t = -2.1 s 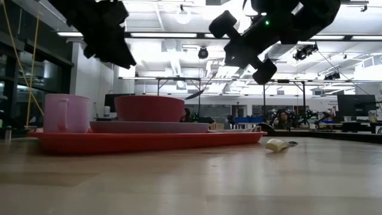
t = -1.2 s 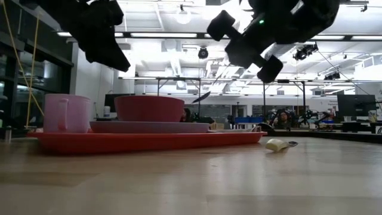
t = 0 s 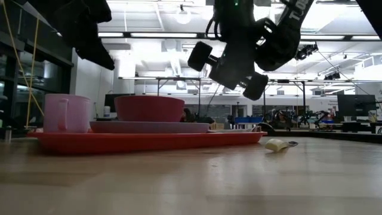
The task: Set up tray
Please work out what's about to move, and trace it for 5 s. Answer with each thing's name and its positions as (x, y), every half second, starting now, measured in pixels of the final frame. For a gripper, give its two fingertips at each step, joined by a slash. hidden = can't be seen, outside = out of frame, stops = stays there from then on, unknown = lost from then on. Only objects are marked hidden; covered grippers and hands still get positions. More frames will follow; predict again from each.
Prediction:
metal spoon: (211, 101) (209, 106) (204, 109) (196, 112) (193, 113) (203, 126) (206, 129) stops
robot's left gripper: (115, 68)/(114, 64) (114, 68)/(113, 65) (113, 69)/(111, 66) (113, 69)/(111, 66) (112, 70)/(110, 67) (110, 71)/(108, 69) (110, 72)/(107, 70) (110, 72)/(107, 69) (114, 68)/(117, 63) stops
robot's right gripper: (220, 81)/(220, 81) (221, 87)/(221, 87) (211, 93)/(211, 93) (201, 102)/(201, 102) (198, 101)/(198, 101) (195, 103)/(197, 105) (200, 93)/(203, 95) (185, 90)/(188, 92) (188, 108)/(190, 110) (203, 111)/(203, 111) (202, 90)/(202, 90)

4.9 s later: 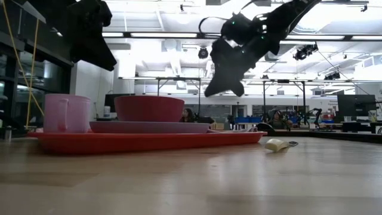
robot's left gripper: (114, 69)/(117, 63) (118, 65)/(121, 59) (132, 46)/(133, 37) (136, 46)/(135, 35) (136, 47)/(135, 36) (135, 49)/(134, 38) (135, 49)/(134, 38) (135, 50)/(133, 40) (134, 52)/(133, 41) (133, 54)/(132, 44) (133, 55)/(132, 45)
robot's right gripper: (204, 94)/(204, 94) (201, 88)/(201, 88) (205, 91)/(206, 92) (207, 96)/(208, 97) (199, 113)/(200, 114) (199, 122)/(200, 123) (200, 129)/(201, 129) (200, 136)/(202, 136) (201, 137)/(202, 137) (206, 139)/(206, 139) (210, 141)/(210, 141)

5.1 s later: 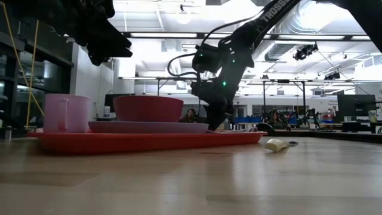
robot's right gripper: (211, 141)/(211, 141) (213, 143)/(213, 143) (218, 145)/(218, 145) (218, 141)/(218, 141) (217, 128)/(218, 128) (208, 123)/(209, 123) (207, 126)/(209, 126) (205, 125)/(206, 126) (206, 133)/(207, 133) (205, 139)/(206, 139) (203, 138)/(204, 139)

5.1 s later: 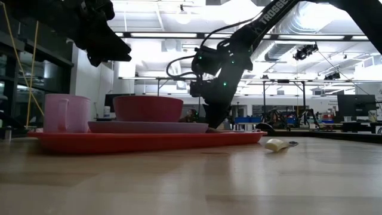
robot's right gripper: (203, 137)/(203, 137) (199, 132)/(200, 132) (199, 133)/(200, 133) (198, 134)/(199, 134) (201, 135)/(202, 134) (201, 134)/(201, 135) (206, 137)/(206, 137) (206, 137)/(207, 138) (207, 138)/(207, 138) (202, 126)/(202, 127) (211, 129)/(212, 128)

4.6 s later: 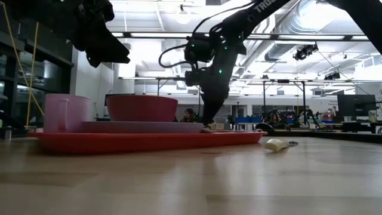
cream-handled utensil: (281, 145) (281, 145) (281, 145) (281, 145) (281, 145) (281, 145) (281, 145) (281, 145) (283, 145) (285, 146) (291, 146)
robot's left gripper: (131, 61)/(130, 53) (131, 61)/(130, 53) (131, 61)/(129, 53) (129, 63)/(127, 55) (126, 65)/(124, 56) (123, 70)/(121, 62) (116, 76)/(111, 68) (117, 72)/(111, 64) (120, 65)/(112, 56) (119, 64)/(110, 55) (120, 68)/(112, 58)
robot's right gripper: (203, 126)/(204, 125) (216, 130)/(217, 129) (246, 132)/(248, 131) (264, 119)/(266, 118) (261, 82)/(266, 84) (263, 72)/(276, 75) (269, 104)/(285, 103) (279, 126)/(295, 122) (280, 148)/(297, 145) (282, 155)/(299, 153) (291, 155)/(300, 153)

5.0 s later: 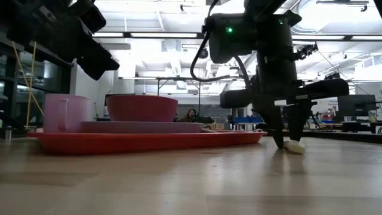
cream-handled utensil: (291, 146) (300, 146) (309, 146) (309, 145) (302, 121) (265, 96) (237, 91) (225, 109) (223, 123) (224, 129) (227, 132)
robot's left gripper: (120, 68)/(112, 58) (120, 64)/(110, 54) (115, 32)/(102, 18) (88, 9)/outside (78, 14)/outside (80, 19)/(64, 4) (80, 22)/(65, 7) (85, 28)/(73, 13) (85, 32)/(74, 19) (89, 47)/(79, 34) (91, 48)/(81, 35)
robot's right gripper: (291, 155)/(300, 153) (300, 154)/(304, 153) (303, 149)/(307, 148) (304, 148)/(307, 147) (301, 127)/(305, 126) (261, 98)/(264, 98) (235, 92)/(237, 92) (225, 112)/(226, 112) (222, 125)/(223, 125) (224, 131)/(225, 131) (227, 136)/(229, 136)

